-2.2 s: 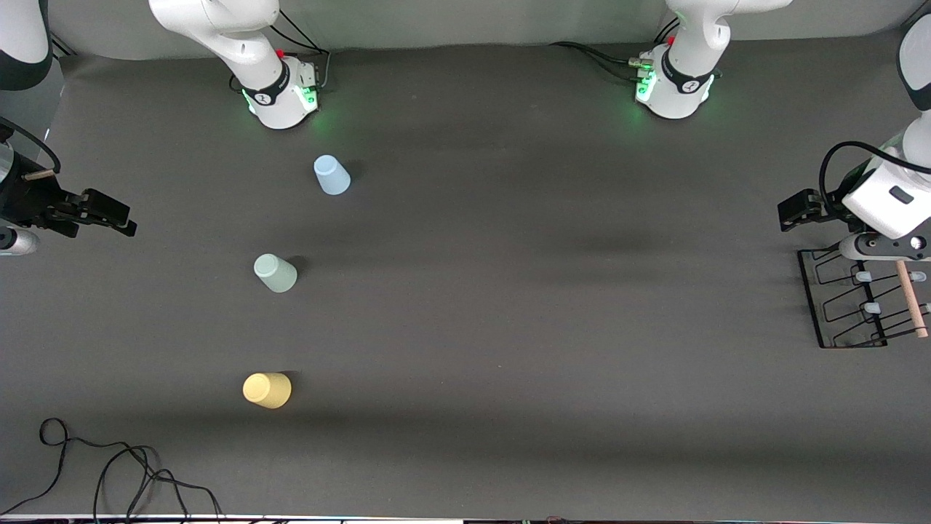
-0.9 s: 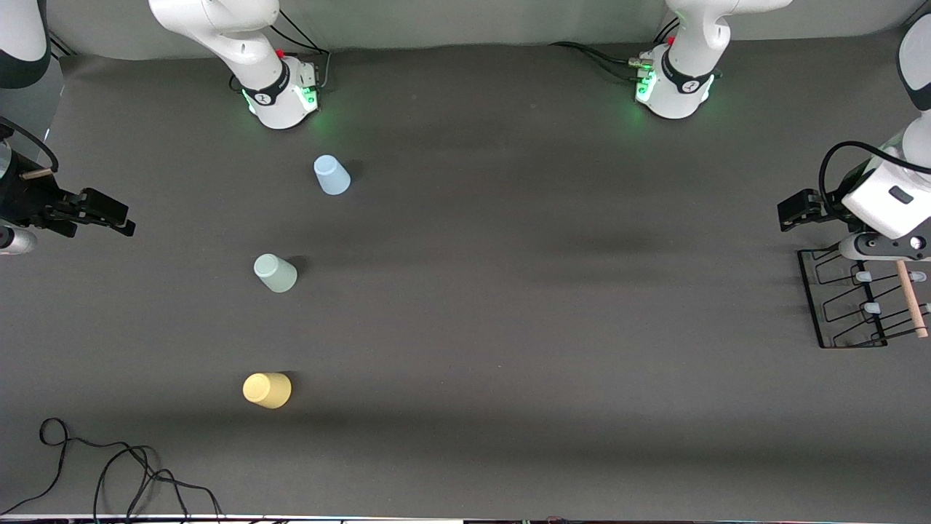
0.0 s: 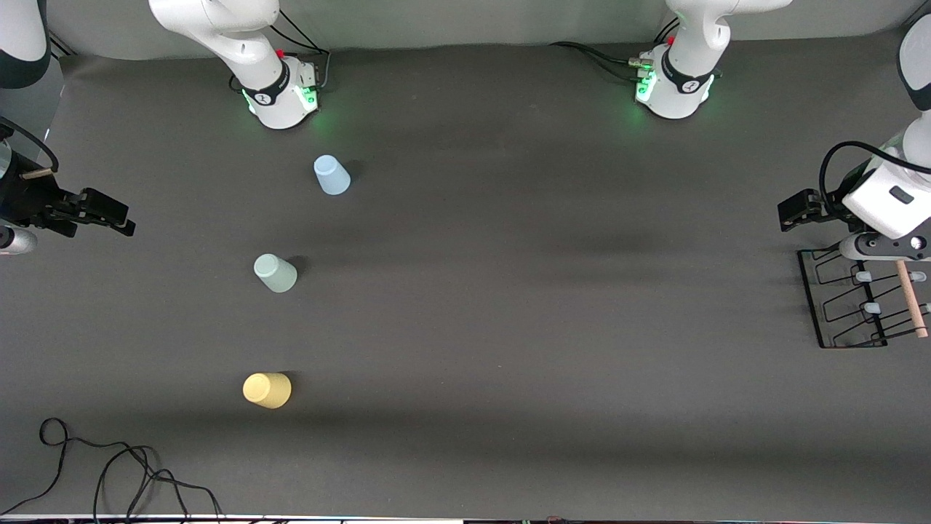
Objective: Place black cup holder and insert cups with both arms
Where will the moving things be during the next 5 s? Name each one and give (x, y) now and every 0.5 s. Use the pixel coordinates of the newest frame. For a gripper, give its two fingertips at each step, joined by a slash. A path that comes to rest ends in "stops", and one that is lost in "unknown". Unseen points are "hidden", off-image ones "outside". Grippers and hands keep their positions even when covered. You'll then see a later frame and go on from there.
black wire cup holder with wooden handle: (866, 287) (866, 287) (866, 287) (866, 287) (866, 287) (866, 287) (866, 287) (866, 287) (870, 288) (839, 288) (732, 283)
robot's left gripper: (785, 226)/(848, 226) (785, 226)/(848, 226) (786, 226)/(848, 226) (788, 226)/(850, 226) (845, 230)/(909, 226) (918, 240)/outside (896, 279)/outside (893, 288)/(919, 291) (896, 290)/(904, 291) (878, 288)/(887, 289) (758, 288)/(767, 287)
robot's right gripper: (77, 232)/(131, 231) (94, 246)/(145, 246) (94, 250)/(145, 249) (94, 250)/(146, 249) (94, 250)/(146, 250) (93, 250)/(145, 250) (111, 270)/(161, 269) (112, 272)/(162, 272) (112, 272)/(162, 272) (111, 271)/(161, 271) (108, 232)/(161, 228)

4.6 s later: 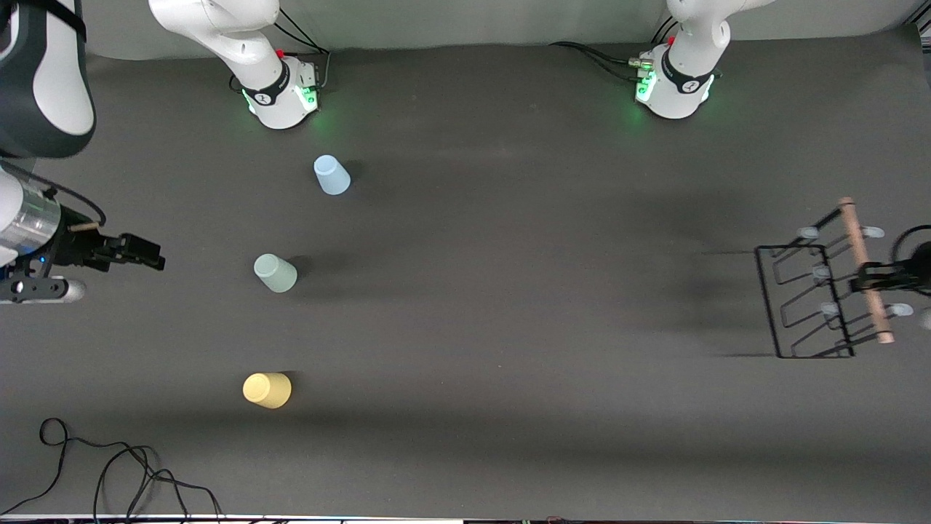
black wire cup holder with wooden handle: (826, 287) (700, 282) (568, 258) (492, 248) (464, 252) (460, 253) stops
pale green cup: (275, 272) (275, 272) (275, 272) (275, 272) (275, 272) (274, 274) (271, 273) (236, 234) (241, 196) (349, 176) (412, 198)
robot's left gripper: (856, 287)/(865, 288) (714, 284)/(723, 282) (571, 257)/(579, 256) (483, 244)/(490, 244) (448, 245)/(457, 245) (440, 256)/(481, 253) (574, 253)/(628, 249) (745, 223)/(808, 226) (790, 229)/(849, 229) (789, 222)/(849, 223) (787, 221)/(847, 222)
robot's right gripper: (110, 266)/(161, 266) (114, 219)/(167, 215) (158, 190)/(205, 187) (176, 211)/(221, 209) (233, 260)/(272, 259) (250, 268)/(286, 267) (255, 271)/(281, 270) (202, 233)/(233, 232) (216, 186)/(249, 194) (349, 149)/(374, 168) (400, 185)/(422, 204)

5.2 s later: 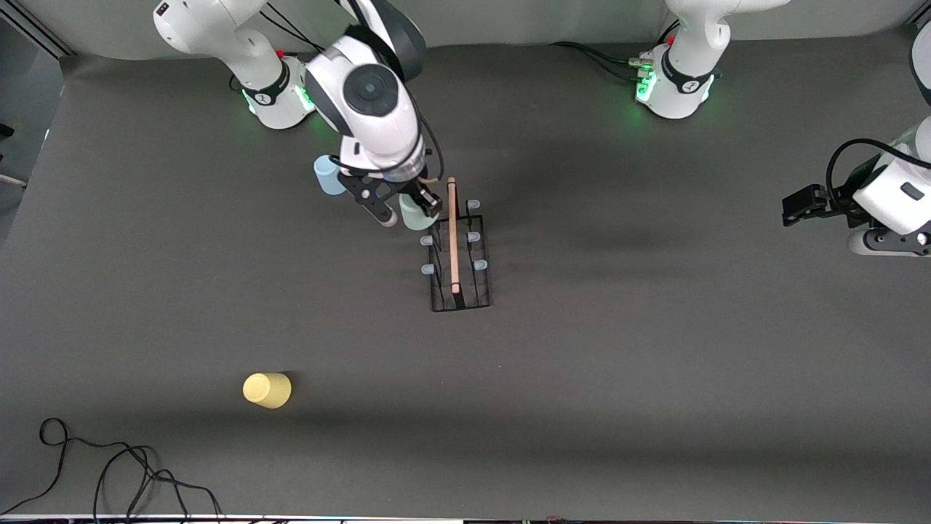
yellow cup: (268, 389) (268, 389) (268, 389) (268, 389) (268, 389) (268, 389) (268, 389) (267, 389) (253, 386) (229, 307) (317, 239)
robot's right gripper: (407, 193)/(428, 212) (423, 201)/(442, 219) (418, 201)/(444, 228) (355, 183)/(393, 214) (194, 269)/(246, 279) (182, 353)/(230, 347) (231, 384)/(273, 380) (245, 384)/(276, 381) (236, 385)/(264, 380) (177, 293)/(212, 291) (305, 213)/(336, 228)

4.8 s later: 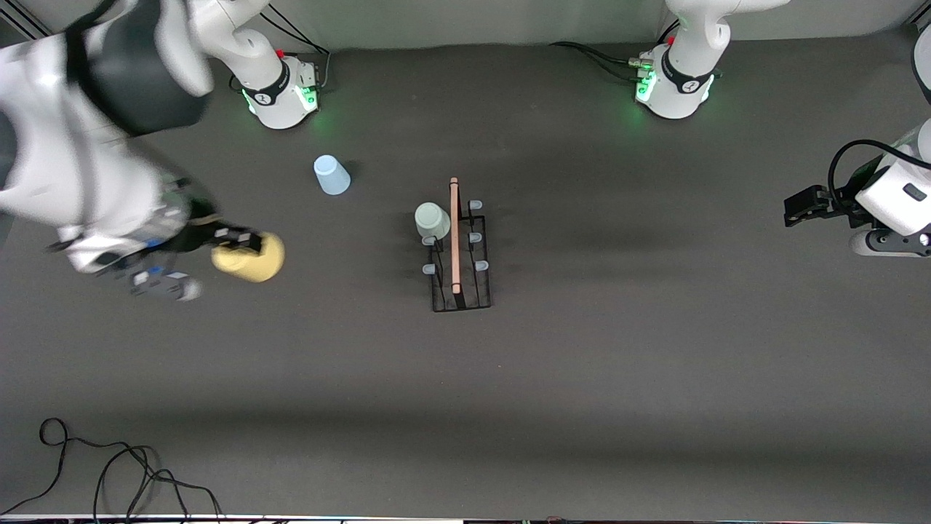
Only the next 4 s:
yellow cup: (249, 256) (390, 221) (405, 247) (419, 273) (428, 283) stops
robot's right gripper: (227, 241)/(260, 249) (383, 196)/(408, 217) (416, 230)/(437, 252) (414, 256)/(433, 277) (422, 264)/(440, 283) (410, 254)/(437, 286) (368, 196)/(407, 227) (228, 212)/(279, 226) (122, 220)/(173, 220)

